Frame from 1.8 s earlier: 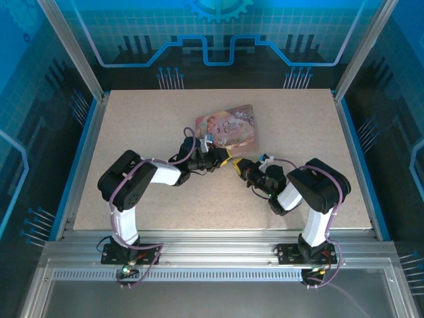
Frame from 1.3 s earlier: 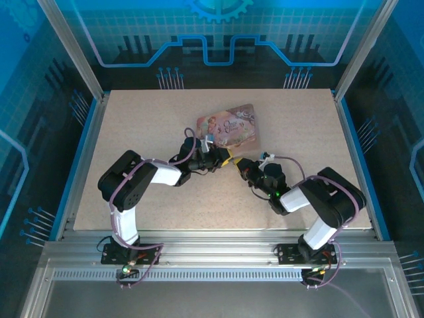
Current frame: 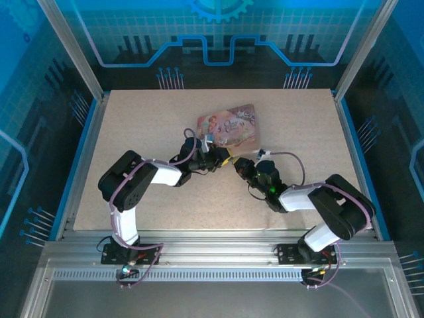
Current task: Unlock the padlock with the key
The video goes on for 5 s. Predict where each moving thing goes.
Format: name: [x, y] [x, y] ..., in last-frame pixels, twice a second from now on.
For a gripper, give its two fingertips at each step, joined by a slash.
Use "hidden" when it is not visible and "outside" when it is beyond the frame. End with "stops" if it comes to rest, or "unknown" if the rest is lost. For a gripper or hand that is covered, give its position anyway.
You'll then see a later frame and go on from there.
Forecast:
robot's right gripper: [235, 160]/[235, 160] [235, 157]/[235, 157] [234, 156]/[234, 157] [240, 159]/[243, 162] [235, 169]/[238, 171] [232, 166]/[234, 168] [230, 165]/[230, 165] [227, 165]/[227, 165] [231, 165]/[234, 168] [234, 164]/[235, 166] [233, 162]/[233, 163]

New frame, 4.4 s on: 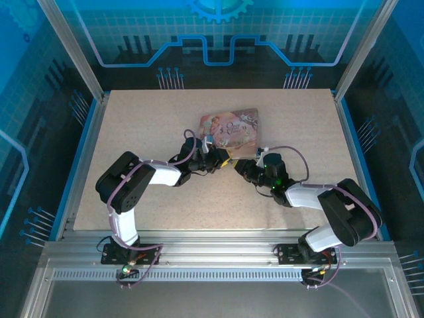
pink illustrated tin box: [230, 134] [229, 134] [230, 137] [231, 140] [232, 142] [233, 142] [233, 142] [232, 144] stops
robot's left gripper: [230, 158]/[231, 157] [230, 157]/[231, 156] [229, 156]/[230, 155] [229, 164]/[230, 163] [231, 164]/[232, 162] [231, 164]/[232, 163] [231, 164]/[232, 163] [230, 165]/[231, 164] [225, 170]/[232, 165] [214, 172]/[221, 166] [209, 170]/[217, 162]
robot's right gripper: [234, 164]/[236, 166] [233, 163]/[233, 163] [232, 162]/[234, 164] [240, 168]/[244, 170] [234, 175]/[243, 173] [230, 169]/[238, 167] [229, 170]/[236, 168] [230, 171]/[231, 171] [229, 175]/[229, 175] [230, 177]/[230, 177] [233, 176]/[233, 176]

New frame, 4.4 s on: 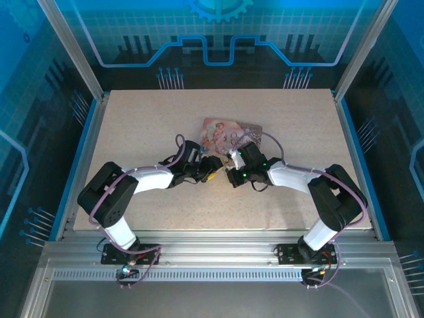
small blue padlock: [229, 168] [230, 168] [231, 169] [232, 170] [234, 171] [236, 172] [237, 172] [234, 171] [232, 172] [230, 172] [226, 174]
robot's left gripper: [215, 173]/[222, 166] [210, 170]/[218, 163] [205, 171]/[219, 159] [201, 176]/[216, 167] [198, 182]/[213, 172] [198, 182]/[213, 173] [197, 183]/[213, 173] [197, 183]/[213, 174] [197, 183]/[213, 174] [197, 183]/[212, 174] [192, 182]/[207, 173]
robot's right gripper: [230, 177]/[230, 177] [232, 177]/[232, 176] [235, 174]/[236, 174] [238, 177]/[238, 177] [240, 177]/[240, 176] [243, 176]/[243, 176] [243, 176]/[243, 175] [239, 172]/[239, 172] [237, 175]/[237, 174] [235, 174]/[235, 174] [228, 176]/[228, 175]

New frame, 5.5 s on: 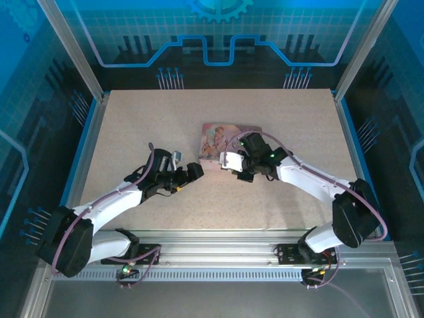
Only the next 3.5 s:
small blue padlock: [235, 172] hidden hidden hidden [289, 165] [289, 165] [289, 165] hidden
robot's left gripper: [187, 182]/[203, 173] [185, 176]/[202, 168] [184, 173]/[201, 164] [182, 173]/[199, 164] [177, 172]/[194, 162] [158, 149]/[180, 143] [130, 153]/[153, 148] [134, 155]/[156, 152]
robot's right gripper: [234, 169]/[234, 169] [263, 155]/[263, 155] [288, 162]/[288, 162] [289, 165]/[289, 165] [286, 164]/[296, 160] [277, 145]/[302, 141] [284, 142]/[308, 141] [278, 149]/[301, 147]

